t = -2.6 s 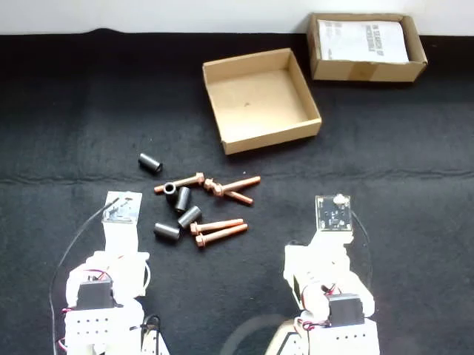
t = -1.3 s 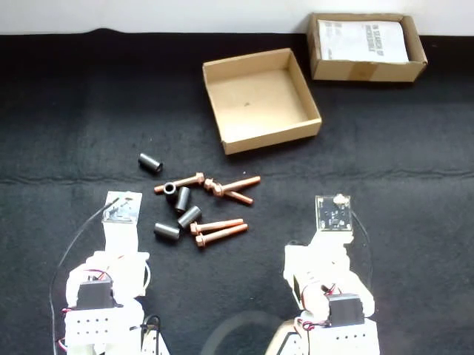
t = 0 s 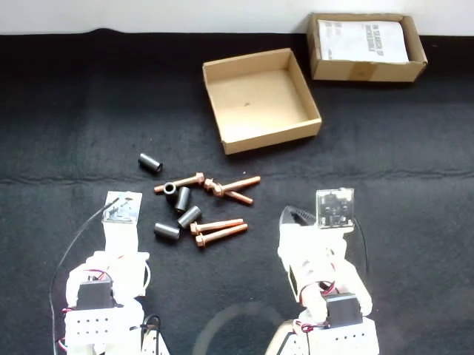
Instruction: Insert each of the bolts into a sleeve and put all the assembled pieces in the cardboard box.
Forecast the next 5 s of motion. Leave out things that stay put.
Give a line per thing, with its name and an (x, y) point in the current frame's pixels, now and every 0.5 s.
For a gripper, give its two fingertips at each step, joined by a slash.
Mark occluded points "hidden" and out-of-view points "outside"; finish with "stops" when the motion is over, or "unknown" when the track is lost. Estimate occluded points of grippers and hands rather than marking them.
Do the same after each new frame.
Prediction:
left gripper: (121, 259)/(127, 259) (121, 259)/(127, 259) (121, 259)/(127, 259) (126, 259)/(132, 259) (137, 259)/(143, 260) (141, 260)/(147, 261) (107, 238)/(113, 238) (92, 224)/(100, 223) (90, 220)/(109, 217) (94, 221)/(117, 217) (100, 231)/(126, 224)
right gripper: (285, 208)/(290, 206) (293, 188)/(298, 188) (299, 214)/(305, 213) (297, 239)/(302, 238) (294, 243)/(299, 241) (294, 242)/(299, 240) (293, 242)/(299, 241) (291, 237)/(297, 235) (274, 204)/(286, 200) (209, 189)/(228, 178) (173, 211)/(193, 198)

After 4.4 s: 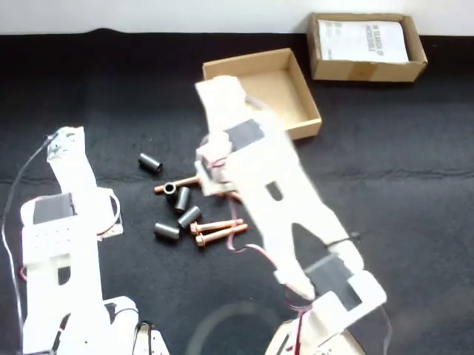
copper bolt: (180, 183) hidden hidden hidden hidden hidden hidden (175, 167) stops
left gripper: (93, 219)/(115, 215) (99, 229)/(124, 223) (101, 232)/(126, 223) (101, 231)/(125, 221) (101, 231)/(125, 221) (101, 231)/(125, 221) (101, 231)/(125, 221) (101, 231)/(125, 221) (101, 231)/(125, 221) (106, 234)/(132, 230) (127, 234)/(166, 236)
right gripper: (216, 184)/(236, 175) (180, 206)/(200, 194) (165, 206)/(186, 193) (161, 200)/(184, 187) (160, 200)/(180, 188) (165, 196)/(179, 186) (170, 192)/(184, 183) (194, 157)/(207, 150) (252, 121)/(266, 118) (301, 195)/(315, 194) (319, 229)/(335, 228)

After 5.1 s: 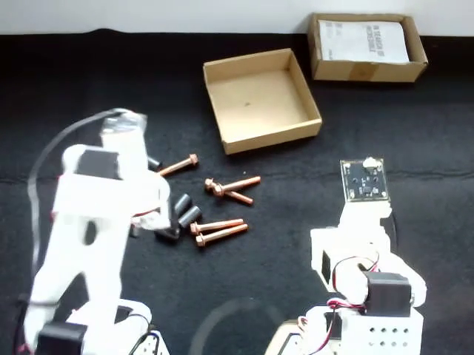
black metal sleeve: (180, 205) hidden hidden hidden (168, 197) stops
black metal sleeve: (190, 217) hidden hidden hidden hidden (176, 206) (176, 206) (176, 206) (176, 206) hidden (176, 206)
copper bolt: (236, 186) (236, 186) (236, 186) (243, 182) (249, 178) (252, 176) stops
copper bolt: (228, 192) (228, 192) hidden hidden (240, 178) stops
copper bolt: (216, 226) (216, 226) (216, 226) (222, 208) (229, 190) (231, 183) stops
copper bolt: (221, 234) (221, 234) (221, 234) (223, 219) (224, 203) (225, 197) (225, 197) (225, 197) (225, 197) (223, 198) (218, 198)
left gripper: (132, 234)/(173, 237) (181, 244)/(213, 268) (185, 236)/(198, 254) (191, 210)/(203, 223) (196, 185)/(209, 192) (192, 182)/(208, 197) (189, 186)/(207, 207) (192, 183)/(207, 203) (197, 179)/(208, 196) (202, 179)/(212, 190) (206, 180)/(216, 184)
right gripper: (323, 235)/(338, 235) (325, 226)/(340, 226) (322, 217)/(338, 217) (322, 217)/(337, 217) (322, 217)/(337, 217) (321, 217)/(337, 217) (321, 217)/(337, 217) (321, 217)/(337, 217) (321, 214)/(336, 214) (320, 209)/(335, 208) (320, 201)/(335, 200)

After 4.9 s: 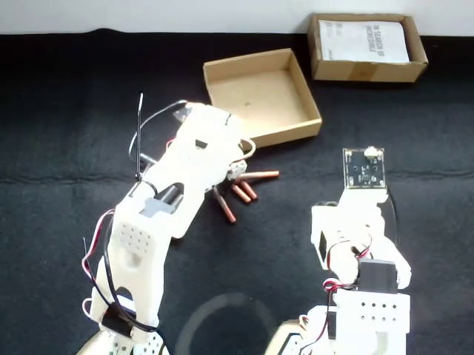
black metal sleeve: (331, 209) (332, 195) (320, 176) (318, 166) (299, 170) (287, 172) stops
copper bolt: (221, 200) (210, 188) (205, 158) (180, 118) (231, 131) (272, 146) (284, 146) (287, 141) (289, 151) (290, 155) (293, 153)
left gripper: (206, 182)/(216, 186) (204, 173)/(216, 176) (201, 146)/(212, 148) (177, 119)/(187, 122) (226, 126)/(241, 130) (266, 135)/(282, 143) (280, 133)/(296, 140) (284, 127)/(300, 134) (286, 138)/(300, 146) (288, 143)/(301, 152) (292, 141)/(304, 149)
right gripper: (320, 204)/(335, 203) (321, 188)/(334, 188) (310, 160)/(320, 162) (310, 149)/(318, 151) (289, 152)/(297, 154) (276, 155)/(284, 155) stops

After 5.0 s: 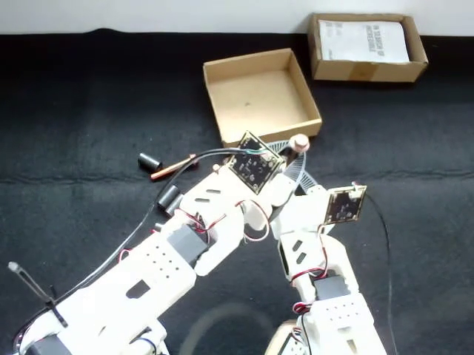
black metal sleeve: (287, 172) (287, 178) (287, 180) (286, 187) (287, 184) (286, 161) hidden hidden hidden hidden hidden
copper bolt: (293, 153) (289, 171) (287, 178) (286, 185) (287, 181) (286, 159) (278, 126) hidden hidden hidden hidden
left gripper: (292, 141)/(304, 149) (274, 153)/(304, 179) (251, 149)/(286, 172) (187, 149)/(205, 156) (144, 169)/(151, 170) (140, 193)/(146, 194) (141, 205)/(147, 206) (140, 207)/(146, 208) (139, 208)/(144, 209) stops
right gripper: (276, 156)/(284, 157) (273, 161)/(283, 162) (273, 163)/(282, 164) (273, 172)/(284, 173) (274, 170)/(286, 171) (272, 149)/(285, 149) (265, 120)/(279, 119) (251, 103)/(266, 100) (234, 94)/(249, 91) (228, 97)/(246, 93) (223, 99)/(243, 94)

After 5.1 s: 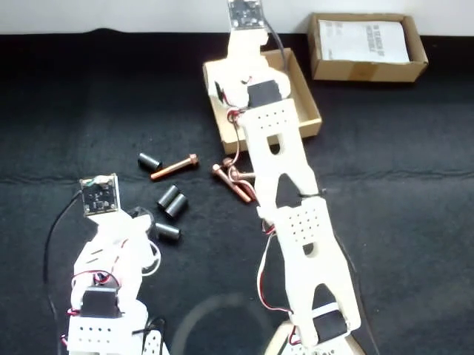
black metal sleeve: (168, 197) (168, 197) (168, 197) (168, 197) (168, 197) hidden hidden hidden (156, 189) stops
left gripper: (136, 207)/(141, 208) (75, 212)/(88, 211) (54, 216)/(74, 206) (47, 217)/(67, 206) (46, 216)/(57, 214) (46, 216)/(57, 214) (46, 216)/(57, 214) (46, 216)/(57, 214) (46, 216)/(57, 214) (50, 213)/(61, 211) (70, 216)/(79, 214)
right gripper: (221, 100)/(243, 95) (200, 130)/(222, 123) (181, 167)/(203, 159) (170, 197)/(192, 189) (169, 209)/(191, 202) (168, 209)/(190, 204) (164, 205)/(186, 206) (161, 207)/(177, 212) (176, 193)/(191, 196) (202, 153)/(218, 154) (255, 171)/(270, 169)

